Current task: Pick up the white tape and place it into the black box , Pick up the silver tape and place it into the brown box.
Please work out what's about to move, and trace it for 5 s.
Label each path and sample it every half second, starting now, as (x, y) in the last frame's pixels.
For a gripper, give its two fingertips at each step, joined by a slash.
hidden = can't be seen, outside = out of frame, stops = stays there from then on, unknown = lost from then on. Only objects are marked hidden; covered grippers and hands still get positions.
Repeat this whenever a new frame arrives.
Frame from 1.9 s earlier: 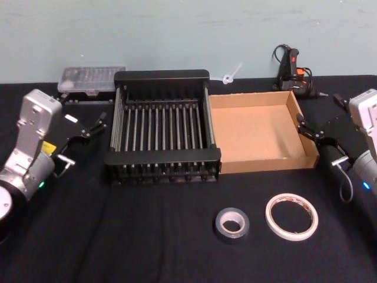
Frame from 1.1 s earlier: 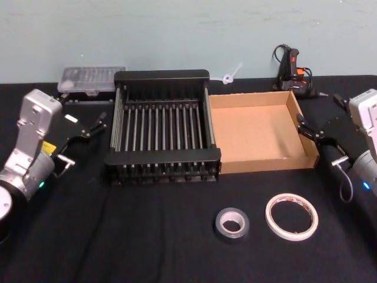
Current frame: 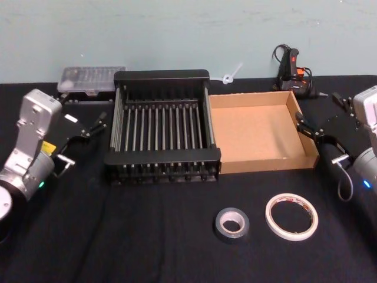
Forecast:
robot's right gripper: (298, 112)/(332, 96) (298, 115)/(331, 101) (309, 128)/(341, 112) (304, 153)/(335, 137) (298, 177)/(327, 160) (297, 194)/(324, 176) (296, 206)/(323, 188) (296, 213)/(322, 195) (296, 214)/(322, 197) (295, 216)/(321, 199) (295, 217)/(321, 200)

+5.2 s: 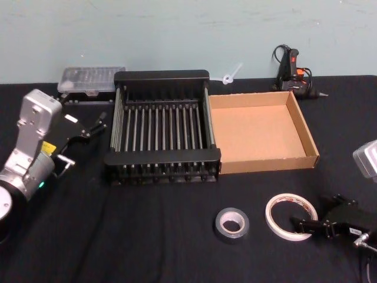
white tape roll: (292, 217) (292, 219) (293, 220) (294, 219) (291, 205) (289, 192) (283, 173) (257, 138) (226, 118) (200, 112) (184, 110)
robot's right gripper: (295, 217)/(321, 200) (296, 216)/(320, 200) (301, 212)/(314, 203) (307, 209)/(311, 207) (308, 209)/(311, 207) (307, 197)/(310, 195) (296, 156)/(299, 154) (271, 119)/(274, 117) (235, 99)/(238, 96) (209, 94)/(212, 92) (193, 93)/(195, 91)

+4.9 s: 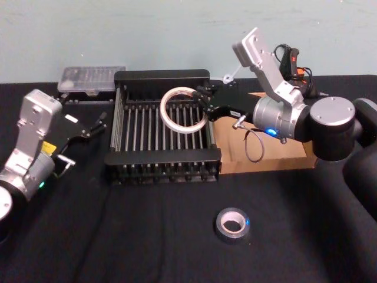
white tape roll: (184, 110) (183, 110) (180, 134) (182, 137) stops
robot's right gripper: (194, 93)/(197, 91) (193, 93)/(196, 91) (189, 96)/(198, 87) (184, 101)/(204, 82) (185, 99)/(209, 78) (206, 101)/(231, 80) (233, 125)/(259, 102) (235, 160)/(259, 135) (236, 191)/(258, 166) (234, 207)/(255, 182) (234, 216)/(254, 190)

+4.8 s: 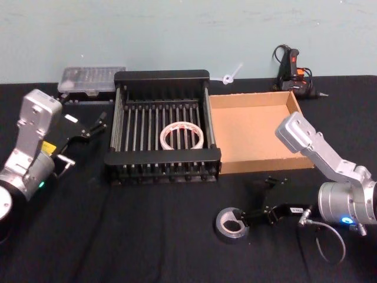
silver tape roll: (232, 225) (232, 225) (232, 225) (232, 225) (232, 225) (232, 225) (236, 225) (237, 225) (238, 210) (243, 184) (249, 158)
robot's right gripper: (234, 212)/(254, 187) (234, 219)/(253, 193) (229, 223)/(248, 197) (229, 225)/(247, 199) (228, 225)/(247, 200) (230, 223)/(245, 201) (234, 217)/(241, 207) (237, 214)/(241, 209) (237, 205)/(241, 201) (251, 156)/(256, 153) (262, 124)/(267, 122)

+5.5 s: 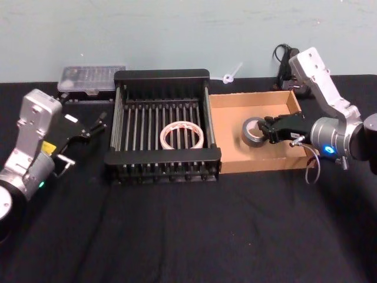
silver tape roll: (256, 132) (256, 136) (256, 141) stops
robot's right gripper: (260, 124)/(265, 121) (261, 124)/(266, 122) (259, 125)/(267, 121) (252, 129)/(272, 118) (249, 130)/(275, 116) (252, 125)/(279, 112) (280, 95)/(314, 83) (289, 105)/(322, 95) stops

